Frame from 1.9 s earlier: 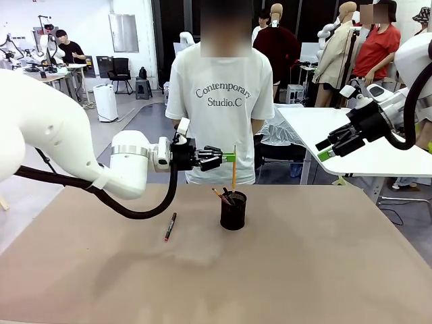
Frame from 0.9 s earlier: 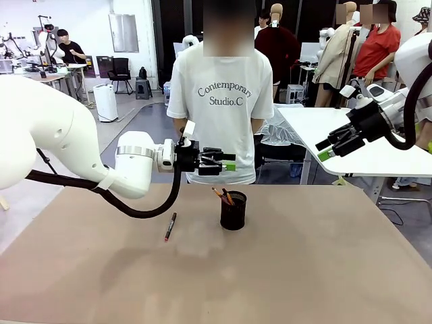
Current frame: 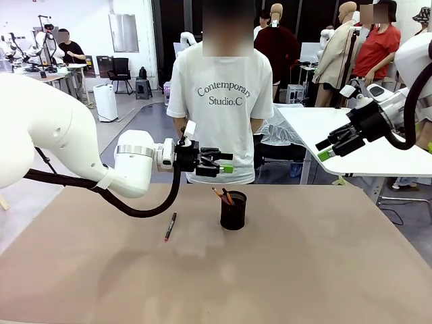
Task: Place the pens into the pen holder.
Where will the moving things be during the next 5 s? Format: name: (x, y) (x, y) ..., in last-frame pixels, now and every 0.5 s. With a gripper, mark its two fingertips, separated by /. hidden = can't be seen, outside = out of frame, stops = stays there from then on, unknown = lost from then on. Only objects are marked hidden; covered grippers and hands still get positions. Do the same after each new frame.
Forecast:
robot's left gripper: (233, 169)/(233, 156) (217, 167)/(217, 152) (178, 172)/(181, 153) (163, 193)/(158, 179) (173, 191)/(163, 180) (170, 194)/(160, 184) (163, 201)/(145, 191) (175, 213)/(153, 208) (179, 217)/(157, 213) (183, 219)/(160, 219) (182, 219)/(159, 219)

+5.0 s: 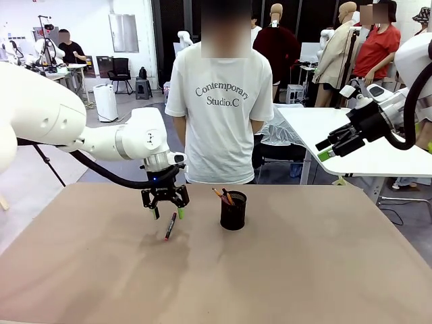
black marker with red ends: (171, 227) (171, 227) (171, 227) (171, 227) (170, 226) (172, 224) (177, 213) (185, 198) (194, 188) (207, 189) (222, 177)
robot's left gripper: (182, 219)/(159, 219) (186, 218)/(163, 218) (185, 217)/(162, 217) (183, 220)/(162, 219) (176, 220)/(167, 220) (183, 221)/(180, 221) (186, 208)/(184, 209) (200, 177)/(199, 177) (201, 177)/(200, 177) (215, 181)/(215, 181) (227, 158)/(227, 157)

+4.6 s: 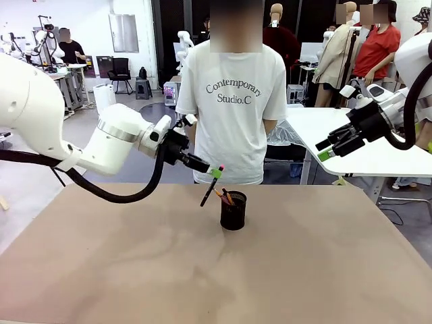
black marker with red ends: (212, 186) (225, 175) (237, 164) (241, 170) (242, 173) (234, 196) (231, 206) stops
robot's left gripper: (220, 177)/(220, 176) (230, 154)/(230, 153) (244, 150)/(243, 148) (246, 161)/(245, 160) (247, 162)/(246, 161) (247, 163)/(247, 160) (246, 165)/(245, 157) (245, 165)/(243, 155) (246, 166)/(244, 156) (231, 165)/(230, 154) (202, 168)/(203, 156)

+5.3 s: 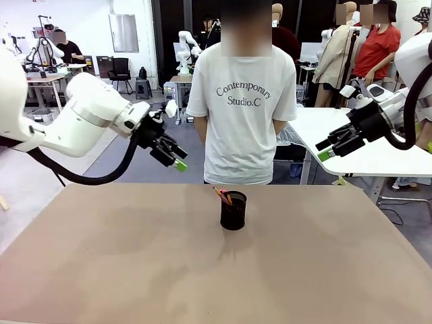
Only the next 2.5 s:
robot's left gripper: (185, 169)/(186, 156) (164, 167)/(164, 154) (158, 167)/(158, 154) stops

